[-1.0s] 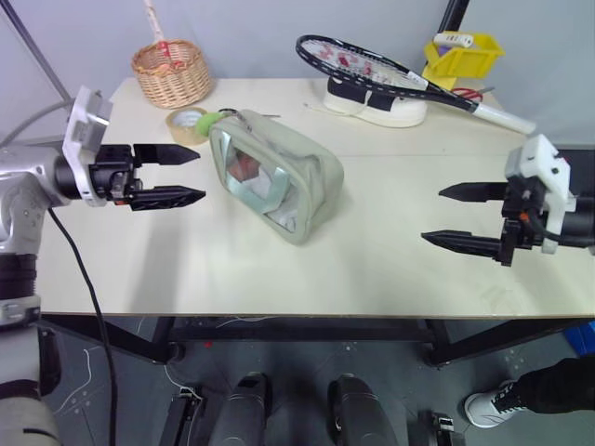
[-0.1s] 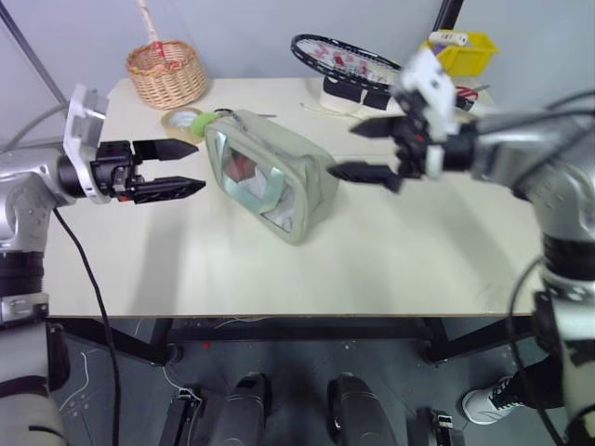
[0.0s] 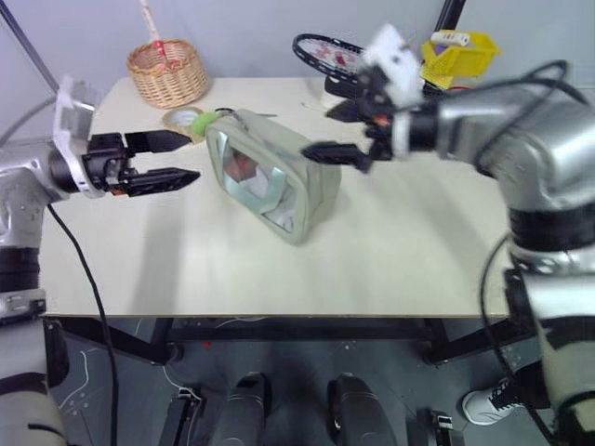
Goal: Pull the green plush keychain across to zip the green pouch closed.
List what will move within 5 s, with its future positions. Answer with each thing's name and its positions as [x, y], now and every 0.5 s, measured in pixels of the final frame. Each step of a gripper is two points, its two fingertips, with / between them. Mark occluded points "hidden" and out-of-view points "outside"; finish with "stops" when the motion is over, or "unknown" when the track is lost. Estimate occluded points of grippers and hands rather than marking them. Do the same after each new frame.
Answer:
green pouch with clear window: [273, 175] [261, 177] [255, 168] [265, 186] [276, 204] [280, 211] stops
green plush keychain: [207, 124] [193, 126] [174, 110] [184, 142] [194, 174] [198, 187] [198, 187] [198, 186] [235, 164] [263, 177] [265, 181]
left gripper: [192, 139]/[201, 174] [178, 140]/[188, 174] [177, 142]/[188, 177] [182, 144]/[192, 179] [187, 147]/[196, 182] [190, 155]/[196, 184] [191, 173]/[194, 185] [192, 177]/[193, 183] [228, 145]/[229, 152] [232, 131]/[244, 164] [212, 187]/[220, 200]
right gripper: [324, 114]/[299, 151] [240, 130]/[221, 168] [244, 100]/[243, 140] [277, 127]/[274, 171] [309, 155]/[305, 201] [337, 183]/[333, 220] [341, 189]/[335, 209] [342, 191]/[336, 204] stops

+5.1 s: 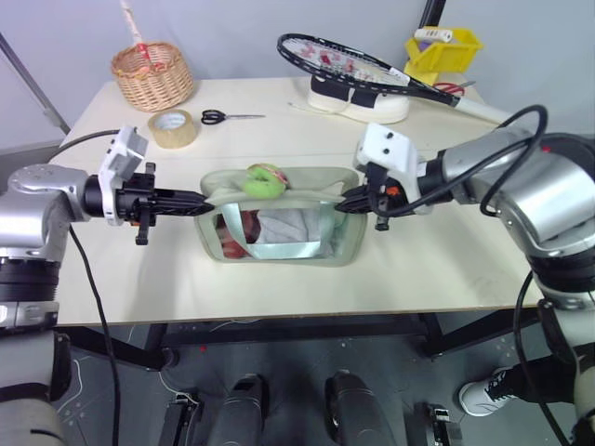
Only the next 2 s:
green plush keychain: [265, 181] [266, 180] [308, 168] [372, 149] hidden
right gripper: [340, 194]/[334, 207] [308, 183]/[301, 214] [306, 159]/[298, 181] [369, 169]/[362, 180] [370, 231]/[366, 241]

